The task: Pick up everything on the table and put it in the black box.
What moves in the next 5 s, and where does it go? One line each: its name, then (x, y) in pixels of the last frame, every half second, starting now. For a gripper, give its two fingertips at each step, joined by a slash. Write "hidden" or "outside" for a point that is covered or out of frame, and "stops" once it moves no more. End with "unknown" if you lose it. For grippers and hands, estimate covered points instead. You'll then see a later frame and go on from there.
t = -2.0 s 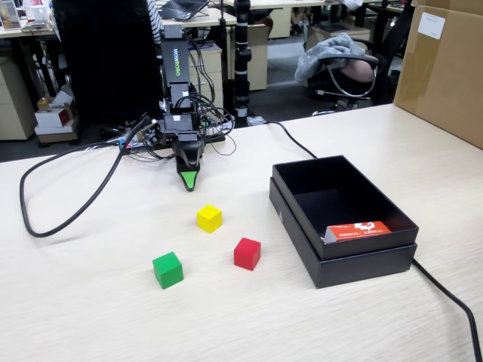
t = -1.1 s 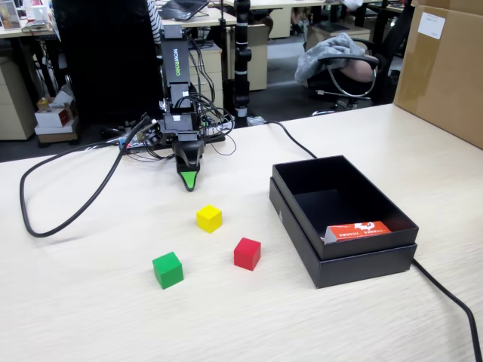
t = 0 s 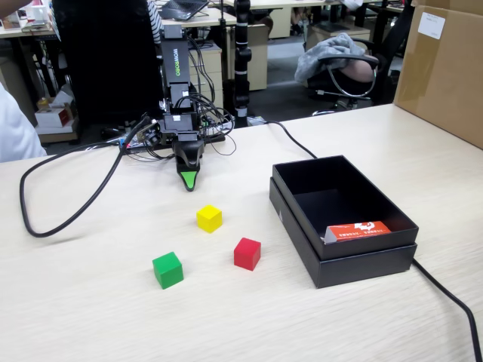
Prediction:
yellow cube: (209, 219) (209, 219) (209, 219) (209, 219) (209, 219) (208, 219) (225, 179) (291, 129) (309, 180) (304, 197) (305, 201)
black robot gripper: (190, 190)/(191, 167) (190, 179)/(191, 171) (192, 179)/(196, 183) (198, 195)/(209, 206) (205, 211)/(222, 229) (205, 216)/(214, 232) (220, 179)/(232, 191) (285, 132)/(303, 135) (304, 179)/(320, 185) (298, 193)/(315, 201) (297, 179)/(329, 181)

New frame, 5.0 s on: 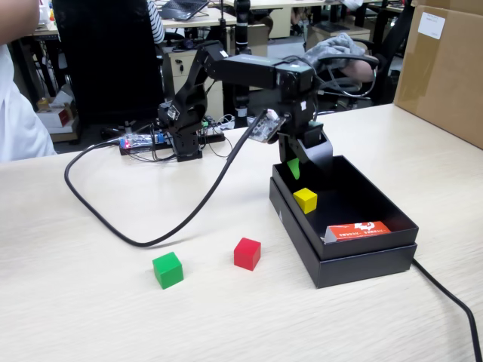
green cube: (168, 270) (168, 270) (168, 270) (168, 270) (168, 270) (168, 270) (171, 259) (191, 204) (210, 150) (275, 122) (315, 184)
black robot gripper: (297, 179)/(329, 181) (218, 163)/(233, 165) (173, 165)/(175, 167) (162, 200)/(160, 210) (160, 244)/(159, 262) (165, 255)/(166, 276) (173, 254)/(177, 276) (190, 203)/(198, 218) (207, 151)/(219, 159) (269, 126)/(288, 127) (310, 182)/(328, 187)

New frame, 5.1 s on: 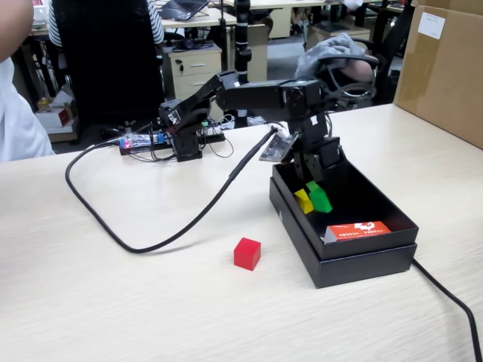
green cube: (321, 200) (319, 214) stops
black robot gripper: (316, 197)/(334, 204) (312, 210)/(332, 219) (295, 166)/(324, 162) (264, 151)/(289, 144) (229, 144)/(246, 135) (235, 155)/(242, 148) (242, 198)/(235, 204) (247, 228)/(237, 244) (250, 247)/(240, 268) (250, 248)/(241, 270) (248, 243)/(240, 260)

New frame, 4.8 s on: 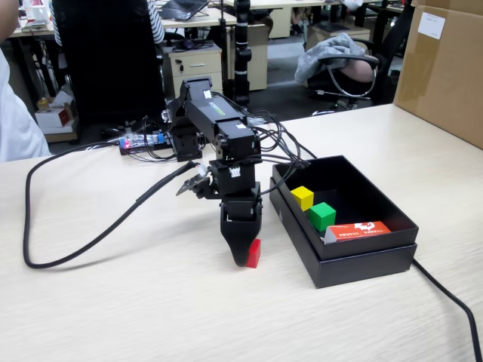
red cube: (248, 252) (245, 236) (238, 174) (239, 143) (305, 148) (327, 182) (330, 200) (333, 204) stops
black robot gripper: (249, 249)/(241, 266) (246, 235)/(239, 252) (236, 176)/(235, 188) (232, 149)/(243, 155) (296, 152)/(316, 156) (318, 185)/(338, 189) (320, 199)/(345, 202) (299, 151)/(331, 140) (219, 137)/(226, 116) (205, 158)/(204, 135) (200, 177)/(199, 159)

